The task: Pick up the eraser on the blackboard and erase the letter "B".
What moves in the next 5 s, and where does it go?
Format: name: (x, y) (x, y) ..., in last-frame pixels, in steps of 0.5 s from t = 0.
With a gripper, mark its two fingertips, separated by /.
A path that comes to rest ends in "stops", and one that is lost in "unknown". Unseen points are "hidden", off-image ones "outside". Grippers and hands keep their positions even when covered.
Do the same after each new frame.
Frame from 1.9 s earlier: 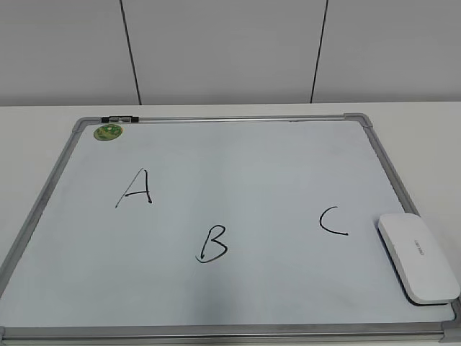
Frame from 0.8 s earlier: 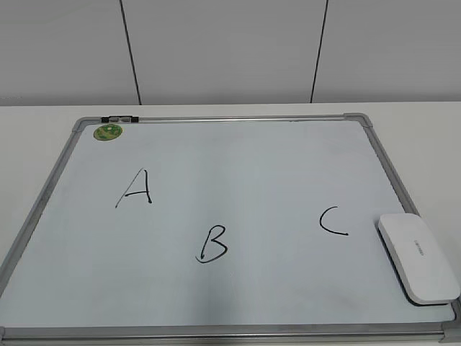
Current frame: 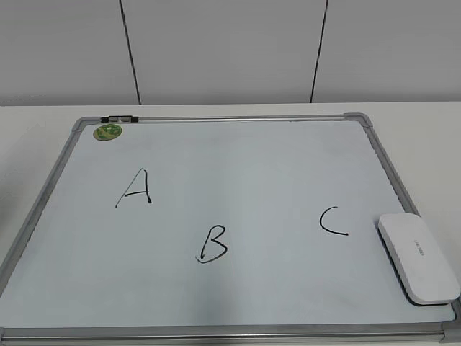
left gripper: outside outside (17, 159)/(0, 159) (29, 188)/(0, 187) (39, 200)/(0, 198) (41, 204)/(13, 202) (39, 206)/(26, 205) (38, 206)/(30, 205) stops

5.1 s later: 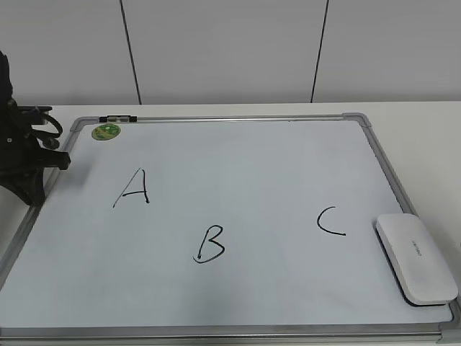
white eraser: (416, 259) (416, 259) (416, 259) (416, 259) (416, 259) (416, 259) (416, 259) (415, 255) (396, 232) (321, 206) (271, 206)
right gripper: outside (415, 251)/(460, 250) (403, 253)/(458, 252) (396, 255)/(452, 254) (389, 257)/(446, 256) (389, 258)/(445, 255) (387, 267)/(445, 261) (389, 262)/(444, 256) (368, 238)/(423, 233) (297, 214)/(344, 201) (249, 216)/(292, 199)

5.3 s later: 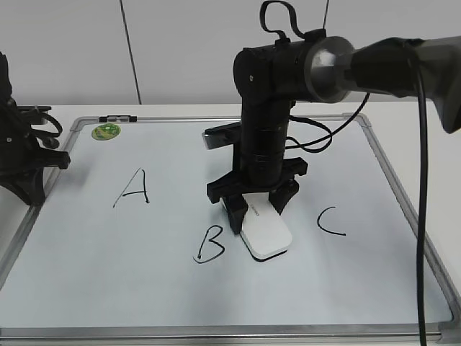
white eraser: (258, 223) (258, 223) (253, 226) (231, 238) (194, 257) (188, 223) (286, 162) (366, 151) (375, 165) (384, 179) (385, 182)
right gripper: (236, 234)/(279, 215) (236, 234)/(278, 215) (231, 236)/(274, 217) (208, 250)/(251, 227) (170, 271)/(214, 244) (162, 237)/(209, 209) (261, 170)/(309, 153) (342, 157)/(391, 148) (352, 170)/(400, 163) (362, 184)/(409, 178) (363, 187)/(409, 182)

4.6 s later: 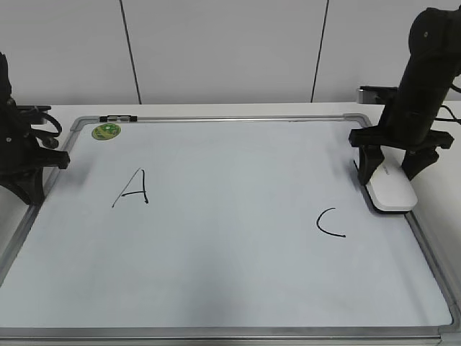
left gripper: (38, 205)/(30, 205) (38, 205)/(30, 205) (38, 205)/(30, 205) (38, 205)/(30, 205) (44, 180)/(20, 180) (40, 161)/(1, 161) outside outside outside outside outside
right gripper: (363, 185)/(410, 180) (363, 187)/(409, 182) (363, 190)/(409, 185) (359, 189)/(407, 187) (359, 170)/(405, 170) (369, 147)/(415, 147) (389, 156)/(436, 157) (409, 165)/(457, 166) outside outside outside

